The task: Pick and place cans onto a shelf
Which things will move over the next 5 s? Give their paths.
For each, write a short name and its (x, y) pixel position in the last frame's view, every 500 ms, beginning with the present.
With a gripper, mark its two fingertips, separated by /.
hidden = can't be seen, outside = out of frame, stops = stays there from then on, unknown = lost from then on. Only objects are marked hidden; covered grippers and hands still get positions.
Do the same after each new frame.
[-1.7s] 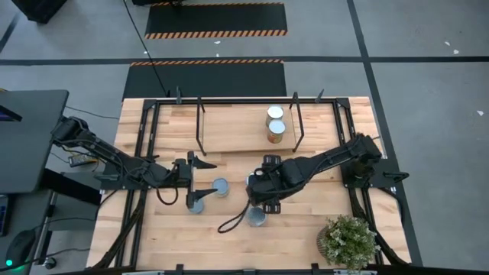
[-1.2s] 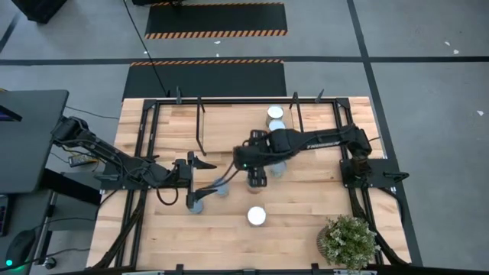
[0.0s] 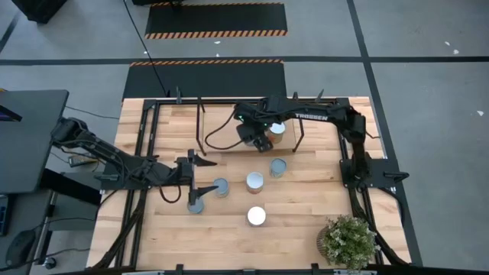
robot's right gripper: (254, 144)/(247, 129) (258, 142)/(251, 127) (260, 142)/(252, 124) (261, 141)/(253, 123) (261, 140)/(253, 122) (259, 139)/(252, 121) (259, 139)/(252, 120) (261, 139)/(255, 121) (262, 139)/(256, 120) (259, 140)/(253, 120) (260, 129)/(256, 110)

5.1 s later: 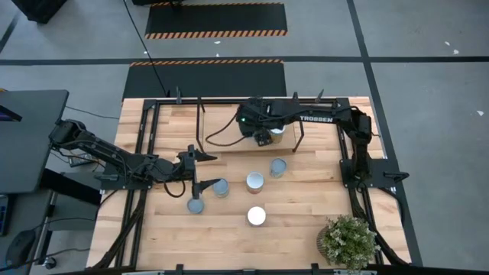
green-label can: (256, 128) hidden hidden hidden (259, 118) stops
robot's right gripper: (255, 131)/(251, 112) (244, 128)/(245, 108) (256, 125)/(256, 106) (254, 127)/(253, 107) (246, 178)/(242, 157) (254, 191)/(250, 169) (252, 194)/(248, 172) (247, 218)/(240, 195) (248, 231)/(245, 207) (245, 226)/(248, 203) (251, 225)/(254, 203)

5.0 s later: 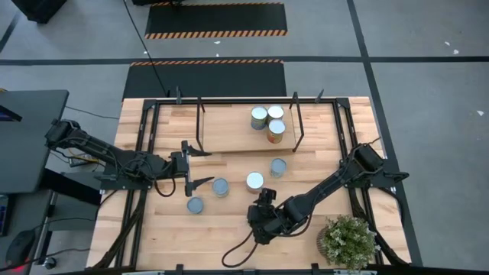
robot's right gripper: (251, 225)/(254, 203) (254, 222)/(256, 205) (248, 191)/(247, 171) (249, 154)/(247, 137) (254, 144)/(253, 128) (254, 142)/(253, 124) (257, 138)/(256, 119) (245, 130)/(248, 110) (250, 130)/(253, 112) (242, 166)/(243, 146) (250, 190)/(248, 168)

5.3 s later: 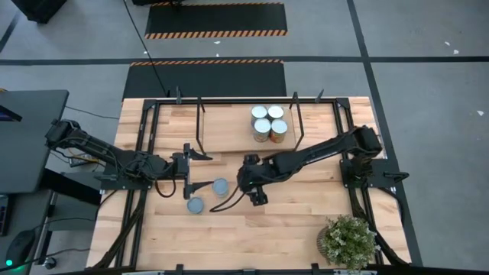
orange-label can: hidden hidden hidden (238, 121) (239, 113) (241, 107) (243, 108) (237, 109) (236, 110) (241, 111) (246, 113)
robot's right gripper: (247, 194)/(243, 173) (254, 190)/(250, 172) (244, 177)/(242, 159) (235, 138)/(237, 122) (237, 114)/(240, 99) (241, 112)/(245, 97) (237, 109)/(245, 97) (231, 121)/(240, 109) (229, 108)/(238, 96) (232, 116)/(241, 105) (241, 114)/(250, 103)

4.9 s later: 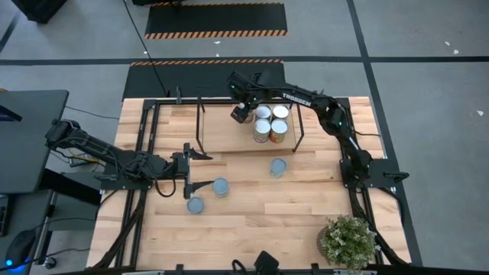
robot's right gripper: (239, 115)/(248, 104) (242, 115)/(251, 104) (242, 116)/(252, 105) (241, 117)/(252, 105) (241, 119)/(252, 108) (240, 115)/(250, 102) (248, 128)/(251, 109) (252, 125)/(256, 107) (250, 125)/(255, 107) (234, 111)/(239, 93) (237, 107)/(243, 91)

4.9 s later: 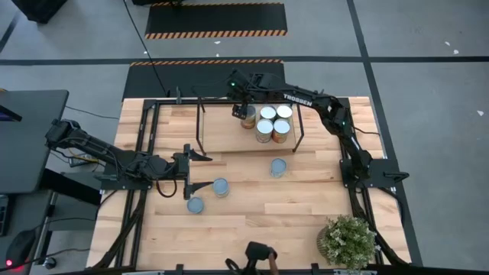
robot's right gripper: (236, 107)/(242, 91) (242, 107)/(249, 91) (239, 106)/(245, 89) (237, 147)/(240, 127) (247, 174)/(248, 153) (260, 186)/(259, 166) (272, 177)/(274, 157) (269, 178)/(271, 157) (271, 177)/(271, 157) (274, 175)/(274, 156) (275, 176)/(276, 160)

